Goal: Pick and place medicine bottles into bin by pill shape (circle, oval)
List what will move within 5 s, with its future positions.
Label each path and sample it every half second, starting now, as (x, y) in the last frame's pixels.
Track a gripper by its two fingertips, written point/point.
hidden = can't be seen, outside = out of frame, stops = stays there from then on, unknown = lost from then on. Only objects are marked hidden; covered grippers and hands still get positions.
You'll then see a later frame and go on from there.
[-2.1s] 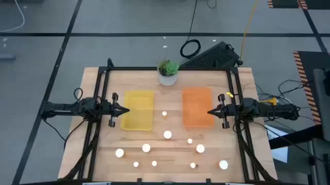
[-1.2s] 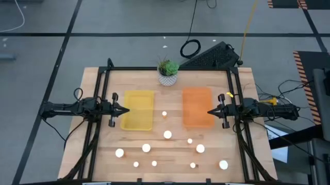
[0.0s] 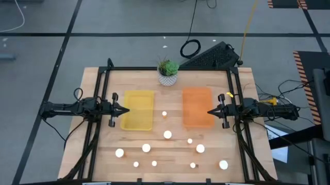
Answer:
robot's left gripper: (130, 111)/(130, 111) (130, 111)/(130, 111) (130, 111)/(130, 112) (130, 111)/(130, 112) (130, 111)/(130, 111) (130, 111)/(130, 111) (130, 110)/(130, 111) (123, 105)/(123, 106) (121, 98)/(121, 99) (127, 95)/(127, 96) (130, 94)/(130, 95)

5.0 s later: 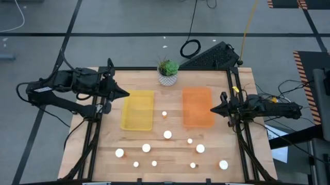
robot's left gripper: (130, 94)/(130, 95) (133, 97)/(133, 98) (138, 113)/(138, 113) (133, 135)/(133, 135) (136, 146)/(136, 149) (136, 149)/(134, 159) (124, 146)/(123, 160) (121, 146)/(121, 162) (121, 146)/(120, 160) (120, 146)/(119, 158) (121, 150)/(121, 158)
robot's right gripper: (211, 110)/(211, 110) (213, 103)/(213, 103) (206, 105)/(206, 105) (203, 115)/(203, 115) (199, 126)/(199, 126) stops

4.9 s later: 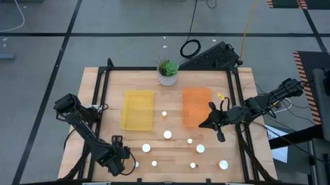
robot's left gripper: (121, 149)/(120, 158) (123, 149)/(122, 158) (129, 143)/(128, 152) (137, 133)/(135, 142) (139, 111)/(138, 120) (137, 91)/(137, 100) (134, 93)/(135, 101) (134, 95)/(135, 102) (133, 94)/(135, 103) (134, 90)/(137, 100) (140, 92)/(144, 103)
robot's right gripper: (199, 126)/(199, 126) (199, 126)/(199, 126) (199, 127)/(199, 127) (199, 127)/(199, 127) (198, 126)/(198, 126) (198, 126)/(198, 126) (198, 126)/(198, 126) (198, 126)/(198, 126) (198, 126)/(198, 126) (197, 121)/(197, 121) (188, 125)/(188, 125)

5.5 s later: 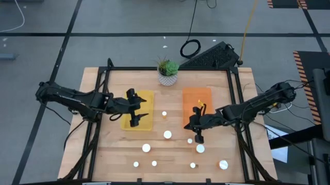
robot's left gripper: (147, 101)/(149, 113) (149, 106)/(150, 119) (161, 117)/(160, 130) (168, 125)/(165, 137) (169, 127)/(166, 139) (169, 128)/(167, 140) (168, 128)/(166, 139) (167, 129)/(165, 139) (168, 131)/(167, 140) (170, 132)/(169, 140) (168, 130)/(166, 138)
robot's right gripper: (184, 128)/(184, 128) (187, 136)/(187, 136) (189, 138)/(189, 138) (193, 141)/(193, 141) stops

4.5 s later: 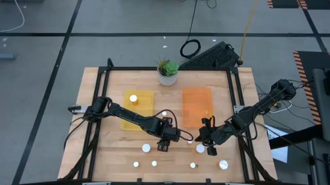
robot's left gripper: (170, 132)/(169, 140) (168, 130)/(166, 138) (162, 119)/(161, 127) (151, 98)/(151, 106) (146, 92)/(148, 99) (146, 96)/(147, 103) (145, 97)/(147, 105) (146, 98)/(148, 106) (147, 99)/(149, 108) (150, 107)/(151, 117) (150, 110)/(151, 120)
robot's right gripper: (195, 141)/(195, 141) (195, 141)/(195, 141) (195, 141)/(195, 141) (195, 141)/(195, 141) (195, 141)/(195, 141) (195, 141)/(195, 141) (195, 141)/(195, 141) (195, 141)/(195, 141) (193, 141)/(193, 141) (192, 142)/(192, 141) (206, 150)/(206, 149)

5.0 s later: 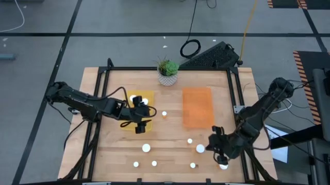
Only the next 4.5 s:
robot's right gripper: (206, 150)/(206, 149) (208, 150)/(207, 148) (207, 151)/(206, 146) (205, 149)/(203, 143) (202, 153)/(200, 146) (199, 155)/(197, 149) (199, 156)/(197, 147) (198, 153)/(196, 146) (197, 154)/(195, 148) (195, 156)/(194, 150)

